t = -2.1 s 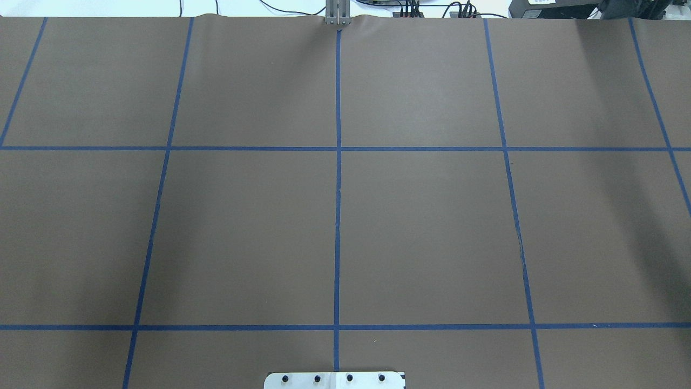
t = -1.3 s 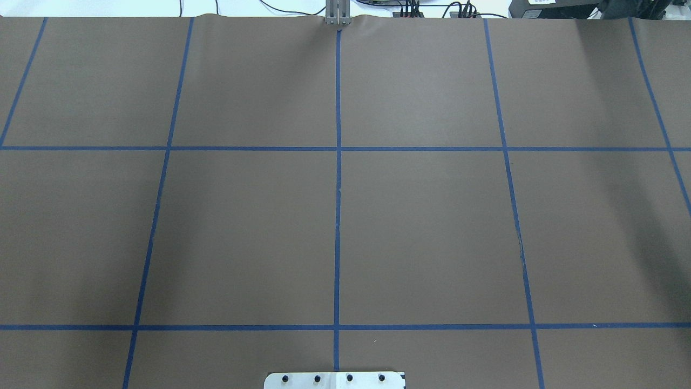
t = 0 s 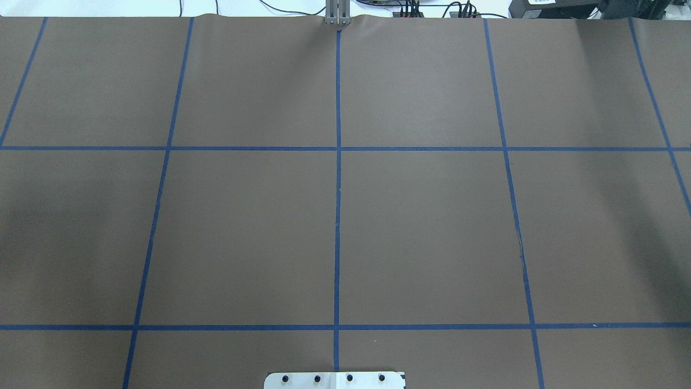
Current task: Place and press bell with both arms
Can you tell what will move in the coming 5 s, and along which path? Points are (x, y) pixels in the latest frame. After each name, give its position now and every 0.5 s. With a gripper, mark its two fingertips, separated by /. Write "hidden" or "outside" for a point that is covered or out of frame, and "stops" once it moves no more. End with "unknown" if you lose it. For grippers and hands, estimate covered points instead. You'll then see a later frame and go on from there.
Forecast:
robot's right gripper: outside outside outside (689, 146)/outside (682, 150)/outside (681, 151)/outside (680, 151)/outside (679, 152)/outside stops

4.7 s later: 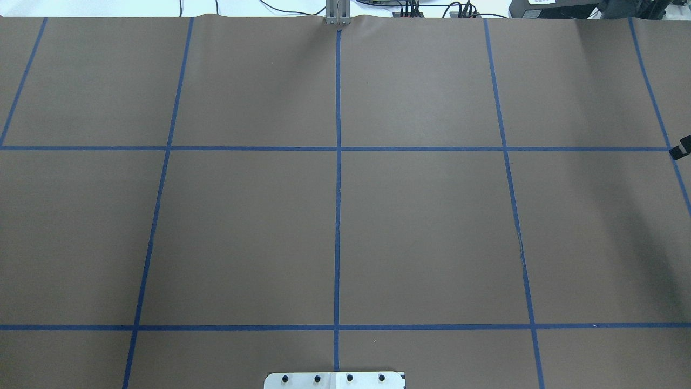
light blue call bell: hidden hidden hidden hidden hidden (8, 220) (91, 178) (205, 163) (285, 164) (312, 174) (333, 183)
robot's left gripper: outside outside outside outside outside outside/(10, 232) (84, 180)/(114, 179) (197, 165)/(228, 164) (277, 166)/(306, 164) (306, 175)/(335, 174) (319, 184)/(347, 183)

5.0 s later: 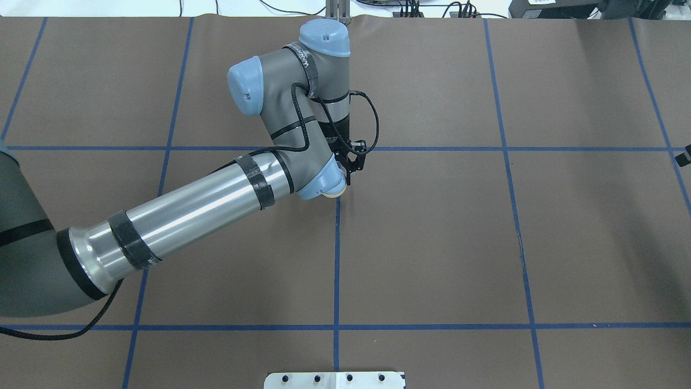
robot's left gripper: (318, 183)/(346, 182) (323, 191)/(351, 190) (323, 191)/(353, 190) (317, 175)/(356, 173) (275, 157)/(315, 153) (180, 149)/(219, 147) (122, 149)/(160, 148) (109, 153)/(148, 152) stops
robot's right gripper: (682, 160)/outside (681, 160)/outside (679, 160)/outside (660, 150)/outside (577, 116)/(617, 116) (438, 145)/(466, 150) (371, 180)/(371, 180) (335, 178)/(335, 178) (333, 174)/(333, 174) (334, 176)/(334, 176) (334, 184)/(334, 184)

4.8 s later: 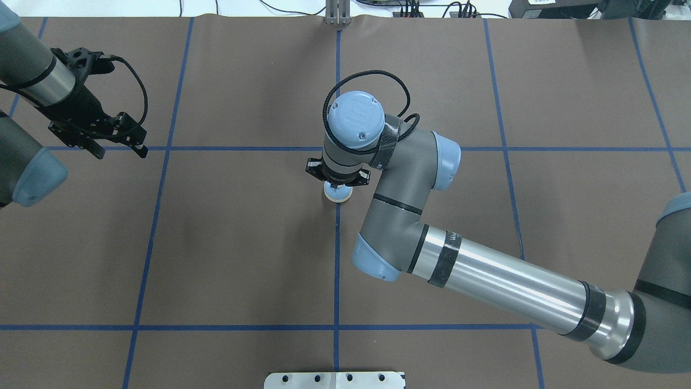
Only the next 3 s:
robot's left gripper: (106, 155)/(145, 155) (106, 155)/(145, 155) (93, 149)/(132, 149) (5, 133)/(43, 139) outside outside outside
robot's right gripper: (335, 183)/(335, 183) (336, 174)/(336, 174) (417, 139)/(417, 139) (558, 112)/(564, 112) (672, 120)/outside outside outside

